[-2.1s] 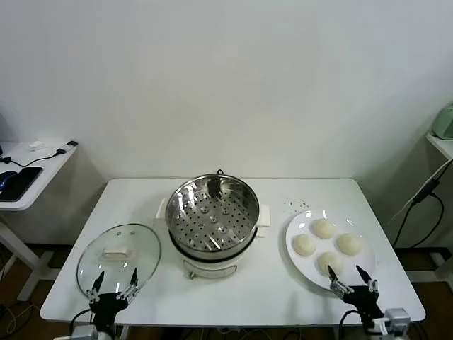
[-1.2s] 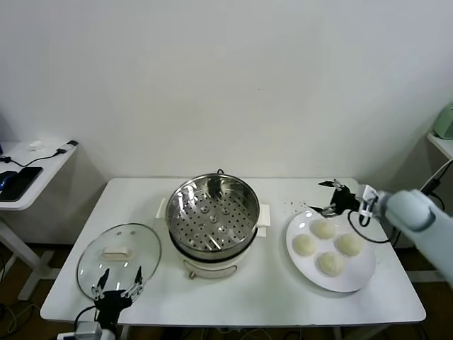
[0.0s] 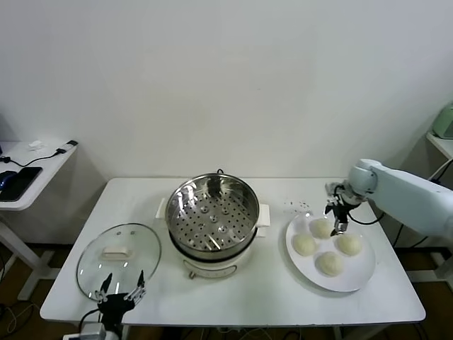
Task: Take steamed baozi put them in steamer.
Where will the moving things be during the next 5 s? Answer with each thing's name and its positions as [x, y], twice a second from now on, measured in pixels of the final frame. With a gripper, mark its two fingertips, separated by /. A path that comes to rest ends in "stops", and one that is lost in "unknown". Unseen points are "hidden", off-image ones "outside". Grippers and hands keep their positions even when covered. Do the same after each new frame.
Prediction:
white baozi: [323, 228] [321, 228] [319, 215] [293, 194] [235, 186] [218, 194] [215, 196] stops
robot's right gripper: [328, 215]/[333, 237] [325, 219]/[329, 238] [324, 213]/[328, 229] [280, 168]/[292, 184] [223, 184]/[243, 191] [211, 193]/[230, 196] [206, 193]/[230, 197] [218, 179]/[244, 186] [291, 193]/[316, 212] [318, 222]/[329, 248] [309, 232]/[314, 256]

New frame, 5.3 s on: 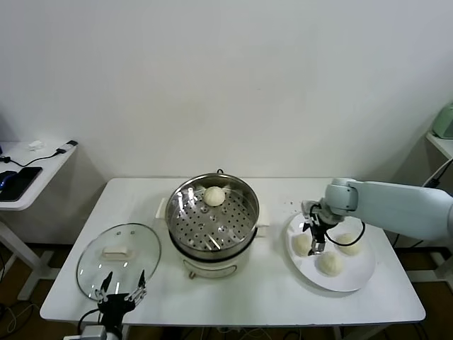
white baozi: [304, 245] [302, 243] [300, 213] [256, 185] [212, 196] [192, 210] [186, 216] stops
robot's left gripper: [110, 272]/[142, 270] [111, 272]/[142, 271] [112, 269]/[144, 268] [116, 264]/[148, 263] [115, 264]/[147, 263] [116, 264]/[147, 263] [116, 264]/[147, 263] [116, 263]/[148, 262] [115, 265]/[147, 264] [113, 269]/[145, 268] [114, 269]/[146, 268]
robot's right gripper: [306, 232]/[311, 256] [305, 235]/[308, 253] [307, 203]/[311, 221] [249, 172]/[252, 192] [206, 190]/[207, 209] [191, 204]/[191, 223] [195, 200]/[197, 224] [261, 178]/[268, 202] [325, 220]/[335, 246] [333, 244]/[341, 270] [331, 249]/[338, 275]

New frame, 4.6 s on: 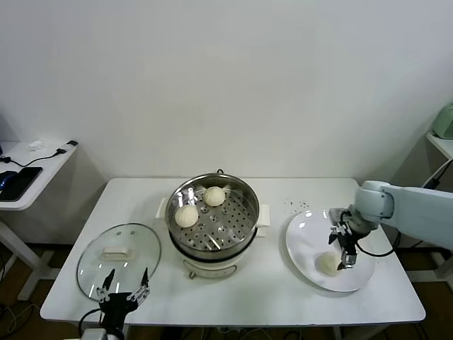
white baozi: [330, 263] [328, 256] [327, 249] [303, 210] [256, 202] [221, 226] [206, 237] stops
robot's right gripper: [333, 246]/[341, 272] [331, 250]/[338, 276] [328, 247]/[333, 268] [307, 190]/[316, 209] [239, 197]/[260, 209] [208, 227]/[231, 231] [195, 237]/[221, 240] [203, 214]/[231, 220] [281, 172]/[302, 192] [341, 209]/[353, 233] [351, 229]/[359, 253]

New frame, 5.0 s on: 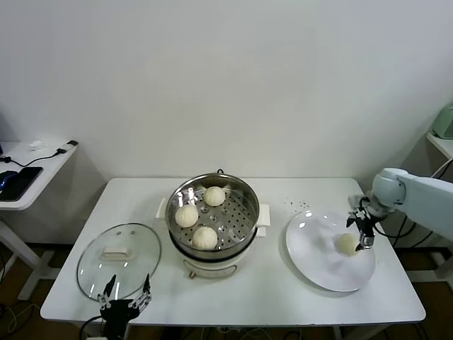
white baozi: [349, 244] [349, 244] [341, 225] [281, 185] [247, 201] [239, 211] [237, 216] stops
robot's left gripper: [114, 275]/[146, 274] [114, 275]/[147, 274] [118, 274]/[150, 273] [123, 270]/[155, 270] [122, 270]/[154, 270] [121, 270]/[153, 269] [121, 270]/[153, 269] [119, 266]/[151, 265] [116, 258]/[148, 257] [112, 257]/[145, 256] [101, 252]/[135, 252]
robot's right gripper: [351, 229]/[359, 253] [352, 236]/[357, 256] [340, 216]/[346, 235] [280, 179]/[285, 199] [245, 195]/[250, 215] [241, 206]/[246, 225] [239, 203]/[244, 227] [235, 172]/[235, 197] [267, 122]/[251, 143] [312, 142]/[288, 151] [344, 201]/[318, 202]

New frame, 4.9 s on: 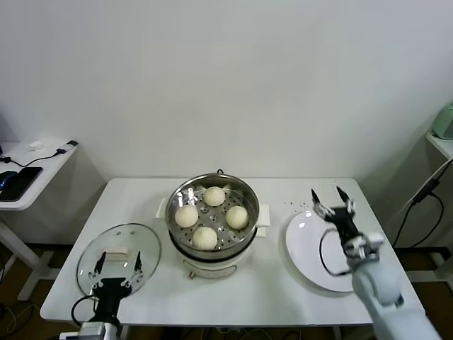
glass lid with white handle: [119, 262] [119, 262] [119, 262] [119, 262] [119, 262] [117, 263] [109, 257] [102, 234] [137, 214] [189, 210] [217, 212]
robot's left gripper: [104, 252]/[138, 252] [82, 250]/[116, 254] [90, 252]/[109, 264] [101, 245]/[112, 258] [101, 237]/[111, 250] [106, 243]/[110, 248] [103, 243]/[104, 244] [81, 220]/[82, 221] [112, 191]/[114, 192] [170, 186]/[171, 188] [206, 187]/[207, 189]
robot's right gripper: [341, 189]/[315, 191] [347, 233]/[320, 233] [342, 245]/[316, 244] [343, 249]/[317, 249] [343, 250]/[317, 250] [341, 247]/[315, 247] [341, 247]/[314, 247] [343, 249]/[316, 250] [345, 252]/[318, 252] [346, 253]/[319, 254] [350, 254]/[323, 254]

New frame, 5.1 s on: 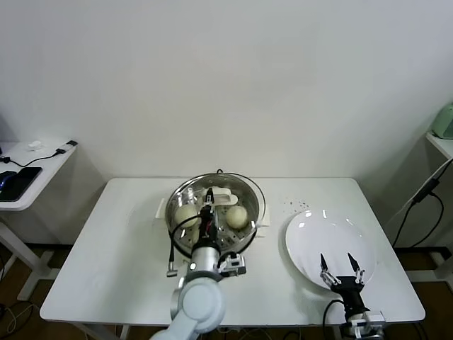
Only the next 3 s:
robot's left gripper: [207, 188]/[208, 190] [204, 190]/[205, 191] [203, 191]/[203, 193] [202, 189]/[204, 196] [199, 182]/[212, 201] [156, 190]/[187, 203] [109, 223]/[140, 222]
robot's right gripper: [351, 254]/[324, 254] [352, 255]/[324, 254] [351, 254]/[323, 254] [350, 252]/[322, 252] [346, 251]/[319, 251] [344, 245]/[317, 245] [345, 242]/[317, 242]

